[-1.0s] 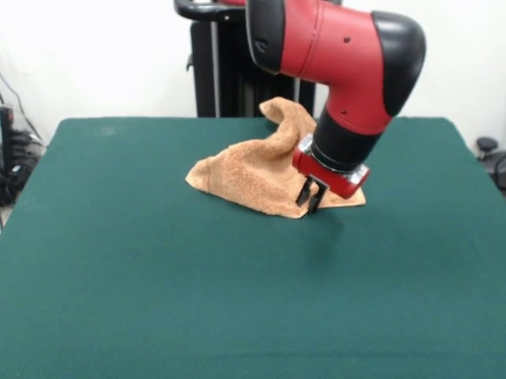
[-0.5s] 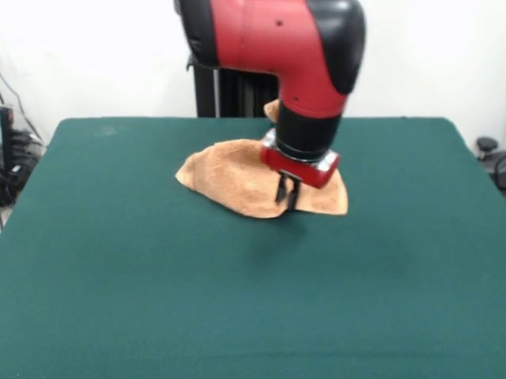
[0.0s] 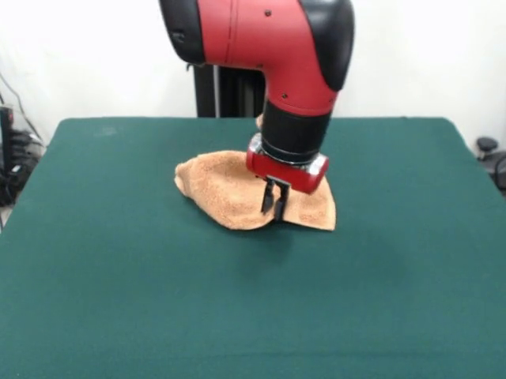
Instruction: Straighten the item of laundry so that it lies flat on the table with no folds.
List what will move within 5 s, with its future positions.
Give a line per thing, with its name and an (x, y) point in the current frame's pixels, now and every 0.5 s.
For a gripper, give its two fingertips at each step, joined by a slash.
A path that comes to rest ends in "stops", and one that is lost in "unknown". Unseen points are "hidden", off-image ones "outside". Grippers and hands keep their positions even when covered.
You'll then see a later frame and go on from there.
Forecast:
orange towel: (258, 182) (268, 198) (281, 213) (305, 224) (338, 229) (364, 227) (354, 218) (317, 195) (302, 181) (305, 177) (319, 176)
gripper: (276, 220)/(276, 220) (287, 243)/(287, 243) (318, 260)/(318, 260) (362, 260)/(362, 260) (417, 243)/(417, 243) (457, 215)/(457, 215) (408, 180)/(408, 180) (311, 144)/(311, 144) (296, 130)/(296, 130) (308, 130)/(308, 130) (357, 133)/(357, 133)

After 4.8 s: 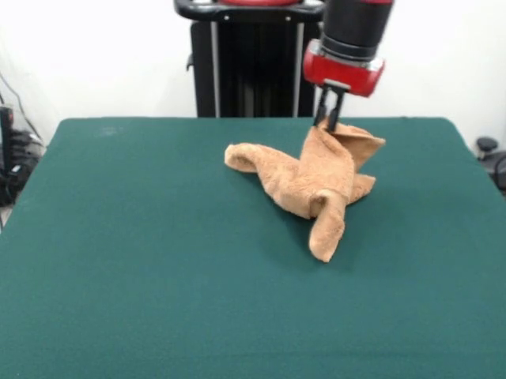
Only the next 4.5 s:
orange towel: (311, 177) (336, 173) (354, 166) (359, 164) (362, 158) (353, 151) (344, 148) (342, 140) (342, 134) (340, 137)
gripper: (328, 131)/(327, 131) (399, 138)/(399, 138) (437, 143)/(437, 143) (439, 144)/(439, 144) (438, 124)/(438, 124) (416, 105)/(416, 105) (395, 105)/(395, 105) (383, 87)/(382, 87) (380, 79)/(380, 79) (371, 108)/(370, 108)

